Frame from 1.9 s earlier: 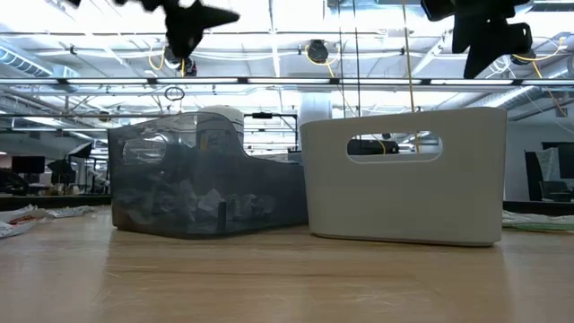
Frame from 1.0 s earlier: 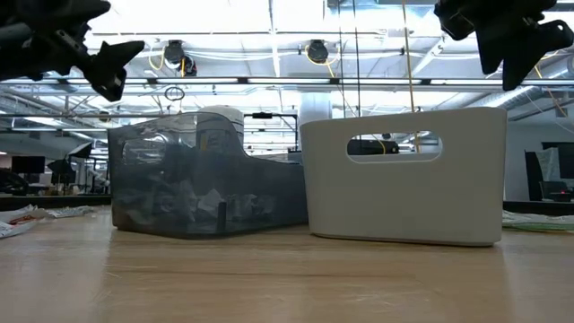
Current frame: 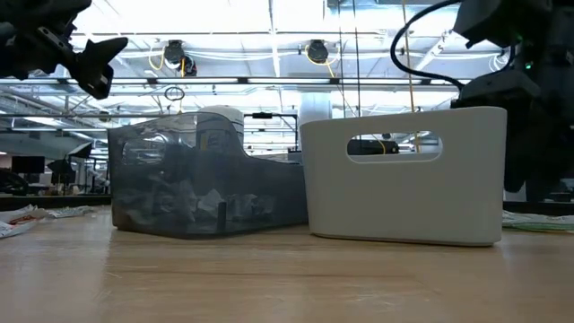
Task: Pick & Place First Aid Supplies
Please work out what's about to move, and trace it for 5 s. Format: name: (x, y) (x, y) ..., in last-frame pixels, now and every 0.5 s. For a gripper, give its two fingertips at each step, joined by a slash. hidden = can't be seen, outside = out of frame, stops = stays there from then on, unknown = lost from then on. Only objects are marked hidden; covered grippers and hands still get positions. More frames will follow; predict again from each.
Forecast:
white gauze packet: (541, 218) (541, 218) (541, 212) (549, 185) (546, 146) (489, 97) (427, 131) hidden hidden hidden hidden
robot's right gripper: (511, 181)/(532, 189) (516, 203)/(537, 212) (534, 212)/(535, 213) (565, 176)/(565, 176) (571, 135)/(571, 135) (493, 97)/(493, 97) (421, 119)/(421, 119) (413, 179)/(413, 179) (371, 174)/(401, 178) (371, 115)/(397, 124) (458, 107)/(478, 115)

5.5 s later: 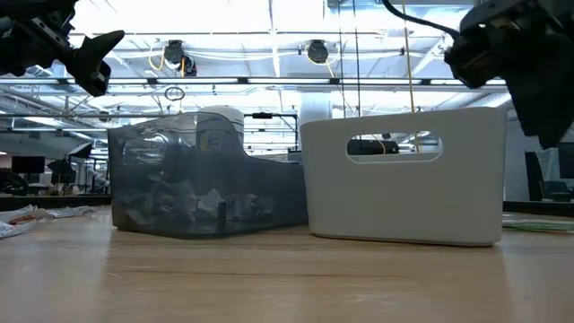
green and white flat packet: (543, 226) (543, 226) (543, 225) (536, 193) (523, 147) (459, 112) (375, 121) (384, 163) (383, 170) hidden hidden
robot's right gripper: (529, 128)/(545, 136) (548, 197)/(559, 199) (549, 222)/(557, 222) (540, 184)/(540, 184) (533, 133)/(533, 133) (455, 112)/(455, 112) (390, 125)/(390, 125) (400, 166)/(400, 166) (378, 170)/(398, 171) (374, 150)/(398, 152) (373, 121)/(386, 127)

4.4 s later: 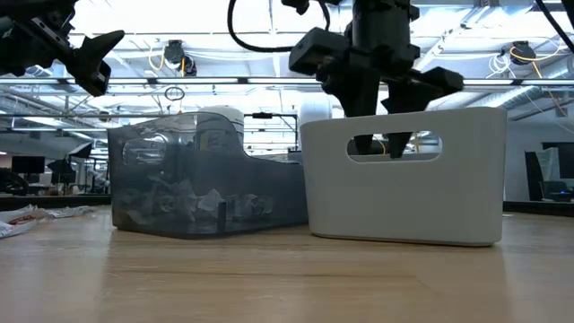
robot's right gripper: (375, 157)/(403, 159) (371, 123)/(384, 130) (412, 130)/(424, 133) (456, 148)/(469, 148) (473, 156)/(487, 155) (470, 177)/(482, 174) (479, 196)/(491, 194) (491, 200)/(492, 200) (484, 177)/(484, 177) (467, 149)/(468, 149) (449, 130)/(449, 130)

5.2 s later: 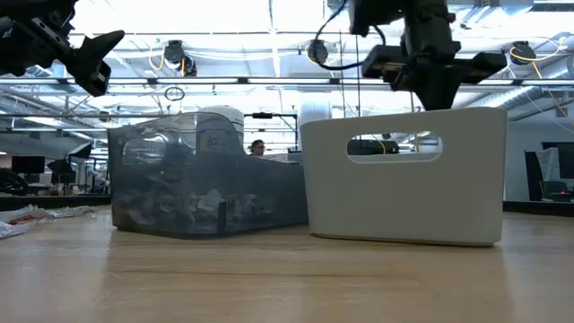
crinkled white wrapped dressing: hidden (401, 120) (386, 144) hidden hidden hidden hidden hidden hidden hidden hidden
robot's right gripper: (442, 122)/(442, 122) (411, 122)/(411, 122) (408, 165)/(408, 165) (387, 175)/(404, 174) (375, 141)/(406, 144) (397, 132)/(420, 133) (435, 146)/(456, 145) (433, 152)/(452, 150) (439, 191)/(459, 190) (438, 205)/(453, 205) (427, 187)/(428, 187)

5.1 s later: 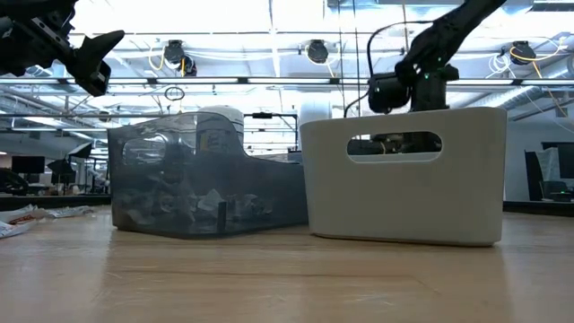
white bandage packet: hidden hidden (416, 141) (417, 121) hidden hidden hidden hidden hidden hidden hidden
robot's right gripper: (425, 182)/(425, 182) (420, 152)/(420, 152) (416, 138)/(417, 138) (418, 121)/(418, 121) (405, 154)/(406, 154) (386, 185)/(391, 185) (372, 152)/(400, 160) (372, 110)/(382, 126) (416, 124)/(418, 133) (421, 144)/(422, 148) (438, 175)/(436, 177)

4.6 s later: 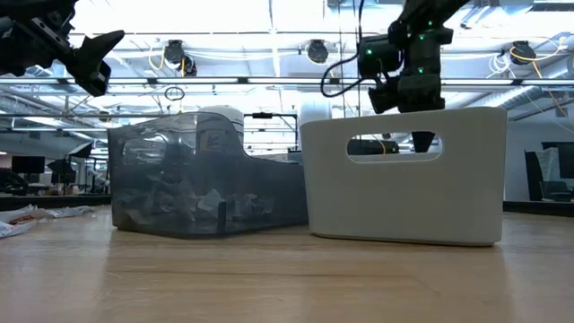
robot's right gripper: (421, 147)/(422, 151) (438, 184)/(436, 185) (443, 209)/(440, 207) (439, 204)/(439, 204) (425, 164)/(425, 164) (426, 126)/(426, 126) (419, 112)/(419, 112) (409, 122)/(409, 122) (398, 183)/(398, 183) (382, 163)/(398, 167) (382, 101)/(397, 119)

